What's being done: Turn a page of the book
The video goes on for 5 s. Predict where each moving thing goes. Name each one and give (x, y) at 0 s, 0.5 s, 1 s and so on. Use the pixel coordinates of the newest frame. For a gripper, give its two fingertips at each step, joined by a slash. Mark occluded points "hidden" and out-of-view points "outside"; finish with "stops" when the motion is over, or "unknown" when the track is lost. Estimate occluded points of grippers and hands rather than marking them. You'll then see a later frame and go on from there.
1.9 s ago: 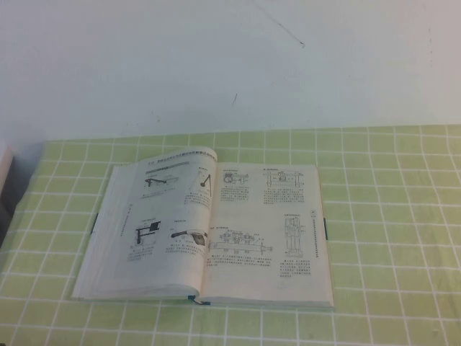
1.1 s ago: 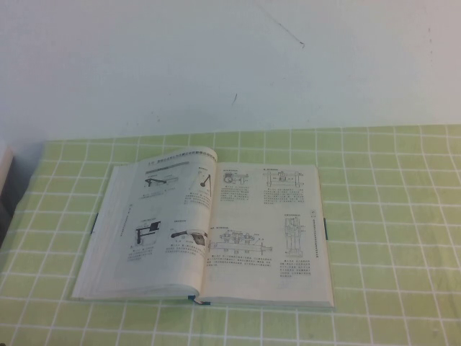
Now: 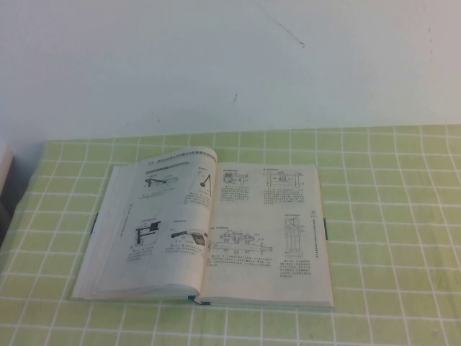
robot's left gripper: outside outside outside (79, 200)/(79, 200) (174, 188)/(174, 188) (180, 228)/(180, 228) (181, 232)/(181, 232) (182, 235)/(182, 235) stops
robot's right gripper: outside outside outside outside (443, 224)/(443, 224) (336, 191)/(336, 191) (307, 216)/(323, 216) (315, 236)/(332, 237) (302, 232)/(318, 235) (286, 217)/(300, 223) (308, 222)/(325, 223)

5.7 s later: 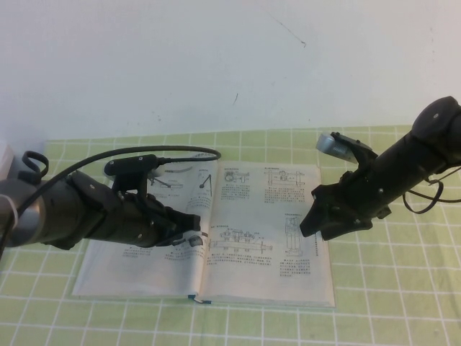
printed book page: (264, 231) (262, 226) (258, 218) (252, 210) (248, 204) (245, 199) (250, 200) (260, 206) (263, 206) (238, 195) (190, 198)
robot's left gripper: (185, 235)/(185, 235) (185, 235)/(185, 235) (199, 227)/(199, 227) (272, 253)/(272, 253) (338, 296)/(338, 296) (311, 271)/(311, 271) (273, 257)/(273, 257) (266, 260)/(267, 260) (262, 261)/(262, 261) (225, 253)/(225, 253) (204, 233)/(205, 233)
robot's right gripper: (301, 232)/(318, 236) (276, 207)/(291, 213) (265, 197)/(278, 206) (255, 175)/(266, 185) (252, 163)/(260, 175) (251, 161)/(259, 174) (250, 162)/(258, 175) (261, 178)/(263, 180) (329, 243)/(329, 243) (310, 263)/(310, 263) (308, 264)/(309, 264)

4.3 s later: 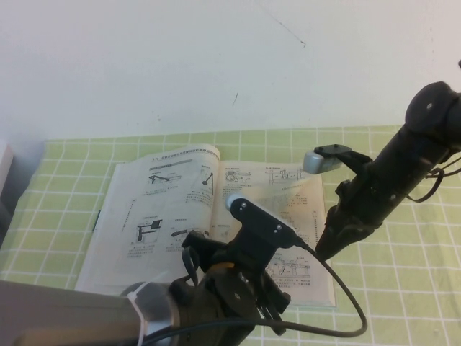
printed book page: (259, 200) (205, 186) (180, 206) (170, 215) (166, 218) stops
robot's left gripper: (250, 254)/(250, 254) (210, 238)/(210, 238) (189, 228)/(189, 228) (306, 245)/(306, 245) (287, 199)/(287, 199) (130, 151)/(130, 151) (132, 153)/(132, 153) (224, 179)/(224, 179) (225, 179)/(225, 179) (197, 184)/(197, 184) (23, 237)/(23, 237)
robot's right gripper: (319, 254)/(319, 254) (308, 264)/(308, 264) (309, 264)/(309, 264) (333, 199)/(333, 199) outside outside outside outside stops

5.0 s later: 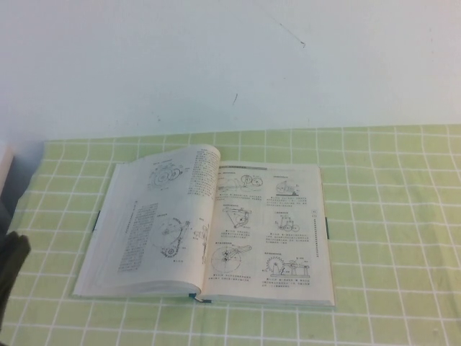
robot's left gripper: (23, 237)/(23, 237) outside (7, 306)/(7, 306) outside outside outside stops

